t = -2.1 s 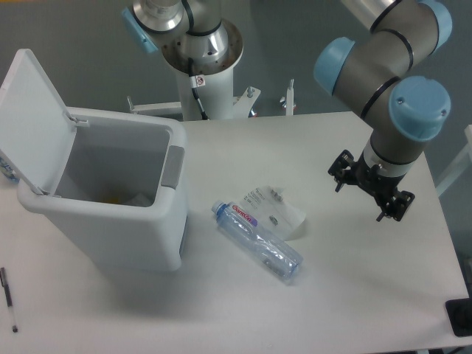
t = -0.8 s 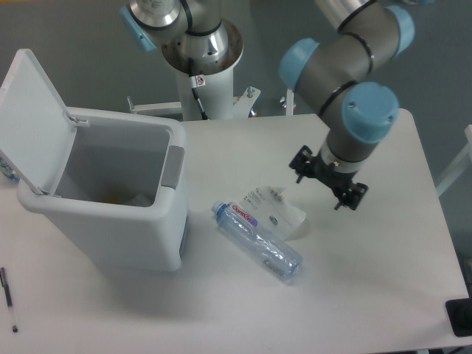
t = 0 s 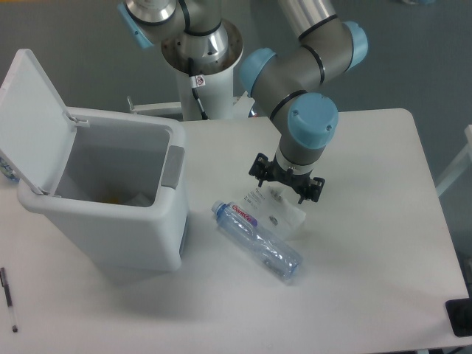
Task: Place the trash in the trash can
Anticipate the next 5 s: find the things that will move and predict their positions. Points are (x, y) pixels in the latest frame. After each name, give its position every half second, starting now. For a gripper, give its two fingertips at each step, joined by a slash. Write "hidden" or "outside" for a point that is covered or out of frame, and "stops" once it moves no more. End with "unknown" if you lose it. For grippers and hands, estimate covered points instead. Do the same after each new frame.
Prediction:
white plastic wrapper: (274, 212) (274, 212) (270, 215) (267, 217) (270, 226) (278, 238) (282, 250) (278, 259) (259, 240) (215, 210) (153, 181)
clear plastic water bottle: (258, 241) (258, 241) (255, 244) (251, 248) stops
gripper: (298, 198)/(262, 183) (297, 196)/(260, 187) (287, 197)/(254, 191) (278, 203)/(263, 201) (275, 204)/(275, 204) (286, 212)/(286, 212) (288, 235)/(288, 235) (283, 240)/(282, 240) (261, 221)/(260, 221) (219, 190)/(217, 190) (163, 164)/(160, 163)

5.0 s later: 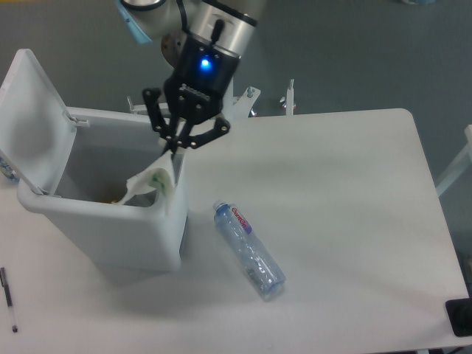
white plastic wrapper: (153, 181) (130, 183) (129, 189) (133, 195) (136, 200) stops
gripper: (163, 164)/(160, 163) (157, 171)/(137, 161) (167, 175)/(132, 158) (190, 210)/(151, 192) (267, 245)/(223, 234) (292, 253)/(253, 252) (296, 258)/(261, 264) (293, 274)/(260, 285) (287, 273)/(255, 285) (286, 272)/(255, 285) (286, 273)/(260, 284)

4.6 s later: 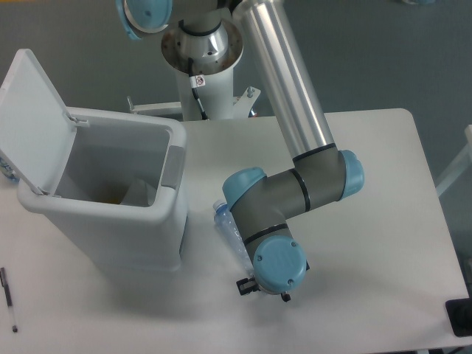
clear plastic water bottle: (249, 249) (252, 247) (253, 246) (251, 244) (258, 249) (265, 254) (256, 235) (243, 218) (199, 197) (141, 176) (131, 173)
gripper: (286, 273)/(256, 284) (286, 273)/(261, 284) (284, 273)/(262, 282) (282, 271)/(261, 280) (294, 279)/(271, 287) (311, 278)/(285, 283) (308, 255)/(277, 252) (300, 232)/(265, 223) (256, 206)/(217, 190) (170, 190)/(133, 168) (147, 179)/(113, 156)

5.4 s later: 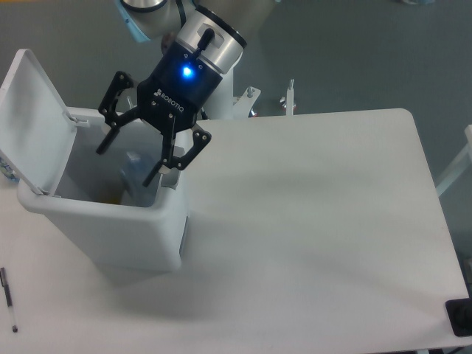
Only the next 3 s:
clear plastic water bottle: (136, 176) (100, 204) hidden hidden hidden hidden hidden
gripper: (146, 183)/(103, 153) (159, 183)/(114, 152) (213, 189)/(159, 157) (313, 216)/(255, 191) (382, 234)/(330, 226) (390, 220)/(342, 206) (403, 194)/(366, 167)

